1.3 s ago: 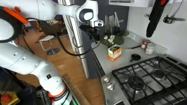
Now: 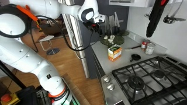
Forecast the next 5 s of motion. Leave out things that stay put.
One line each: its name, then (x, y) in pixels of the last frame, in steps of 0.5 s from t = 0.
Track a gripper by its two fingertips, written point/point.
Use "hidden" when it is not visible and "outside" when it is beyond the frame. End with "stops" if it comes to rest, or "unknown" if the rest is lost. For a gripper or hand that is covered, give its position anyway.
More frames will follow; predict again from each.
gripper: (101, 37)/(96, 33) (104, 33)/(100, 29) (104, 32)/(101, 27) (110, 27)/(109, 20) (112, 23)/(113, 16) (116, 16)/(117, 7) (118, 10)/outside (122, 9)/outside (123, 9)/outside (121, 11)/(124, 2) (120, 11)/(122, 3)

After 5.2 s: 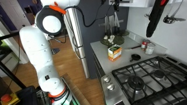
gripper: (119, 11)/(121, 3) (118, 11)/(120, 3) (116, 13)/(118, 5) (114, 14)/(115, 6) (114, 14)/(115, 7) (114, 15)/(114, 7) (113, 15)/(114, 7) (120, 10)/(122, 1) (118, 10)/(118, 1) outside outside

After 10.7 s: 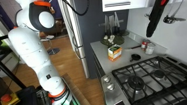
gripper: outside outside outside outside outside outside outside outside outside outside (87, 6)/(91, 7)

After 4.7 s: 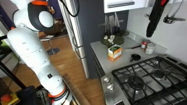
gripper: outside (88, 9)/(92, 8) (96, 18)/(99, 16) (98, 28)/(100, 25) (98, 28)/(100, 26) (104, 38)/(107, 35) (108, 45)/(111, 42) (109, 49)/(112, 45) (111, 49)/(113, 47) (112, 49)/(113, 49) (112, 46)/(112, 46)

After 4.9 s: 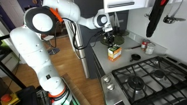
green and black tea packet: (113, 50) (111, 43) (110, 40) (111, 37) (114, 29) (116, 22) (116, 21) hidden hidden hidden hidden
gripper: (113, 47)/(113, 47) (109, 40)/(109, 40) (108, 35)/(108, 35) (108, 35)/(108, 35) (112, 26)/(112, 26) (113, 18)/(113, 18) (113, 18)/(113, 18) (116, 5)/(116, 5) outside outside outside

